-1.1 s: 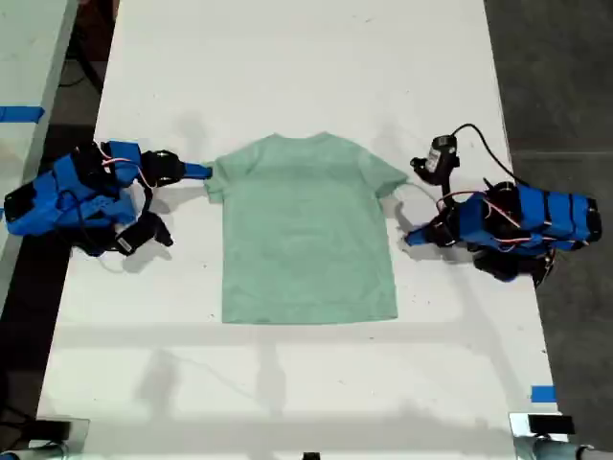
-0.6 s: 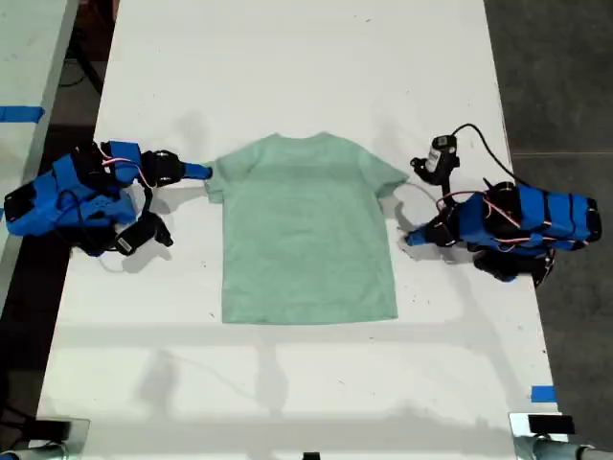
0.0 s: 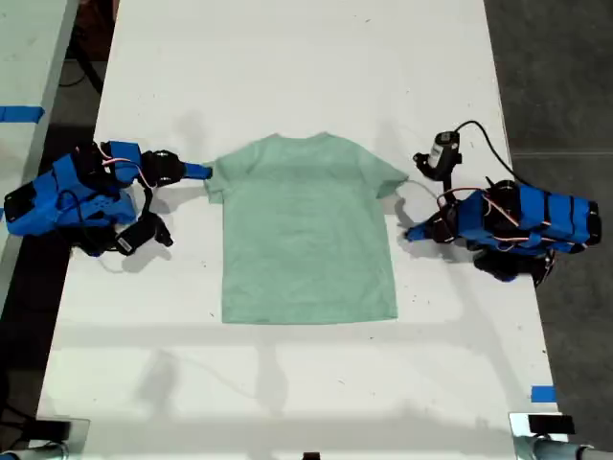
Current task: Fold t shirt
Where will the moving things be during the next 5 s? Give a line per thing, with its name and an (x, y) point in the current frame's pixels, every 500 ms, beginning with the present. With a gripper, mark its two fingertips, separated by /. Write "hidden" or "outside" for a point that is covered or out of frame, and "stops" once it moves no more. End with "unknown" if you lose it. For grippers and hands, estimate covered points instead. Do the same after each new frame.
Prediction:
robot's right gripper: (413, 234)/(411, 236) (406, 200)/(405, 200) (418, 173)/(396, 167) (410, 176)/(407, 175) (379, 152)/(378, 152) (323, 220)/(322, 221) (340, 177)/(333, 180) (401, 216)/(400, 216) (409, 217)/(407, 218) stops

